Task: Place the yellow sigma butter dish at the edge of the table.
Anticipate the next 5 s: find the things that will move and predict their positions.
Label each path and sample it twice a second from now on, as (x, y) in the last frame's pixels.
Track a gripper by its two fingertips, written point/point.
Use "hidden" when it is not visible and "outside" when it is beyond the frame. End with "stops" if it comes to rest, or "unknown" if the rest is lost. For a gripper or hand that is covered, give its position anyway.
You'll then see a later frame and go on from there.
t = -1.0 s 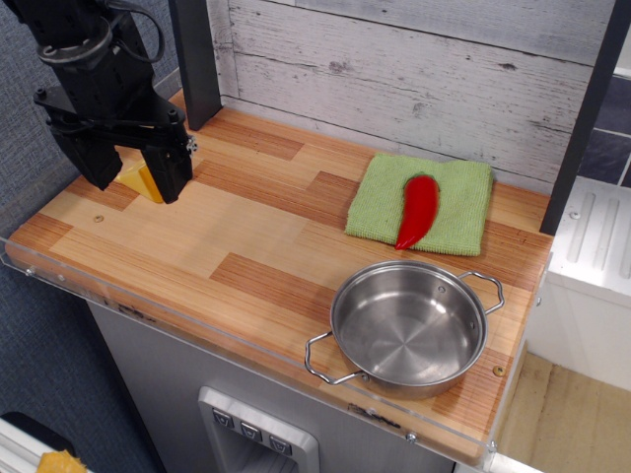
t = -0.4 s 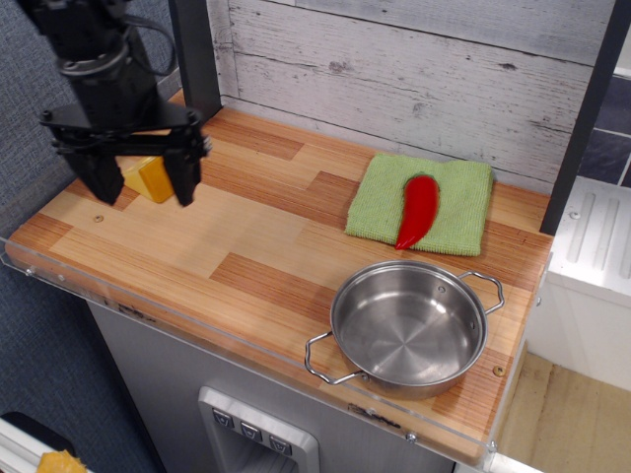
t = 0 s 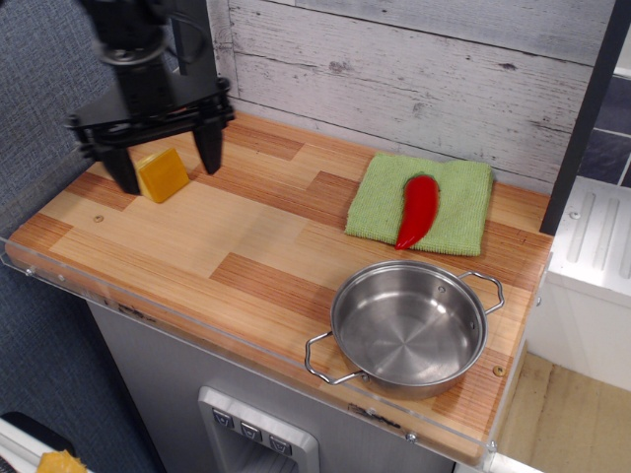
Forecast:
yellow cheese wedge: (156, 176) (156, 176) (156, 176) (156, 176) (156, 173) (159, 170) (162, 168) (171, 164) (179, 162) (209, 210) (245, 268)
black robot gripper: (132, 191)/(212, 170) (157, 179)/(207, 139) (155, 163)/(193, 122) (140, 172)/(178, 134) (133, 181)/(174, 144) (140, 190)/(183, 156) (148, 194)/(191, 161) (153, 188)/(203, 166) (155, 180)/(214, 175) (183, 222)/(236, 231) (214, 276)/(267, 296)

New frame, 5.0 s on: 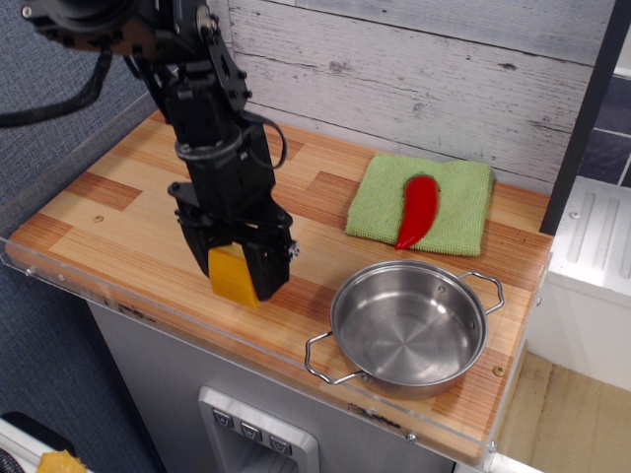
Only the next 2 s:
yellow cheese wedge: (245, 268) (249, 290) (251, 303) stops
black robot gripper: (214, 276)/(267, 296) (216, 296)/(269, 318) (214, 305)/(268, 326) (200, 255)/(257, 278) (183, 169)/(246, 184)

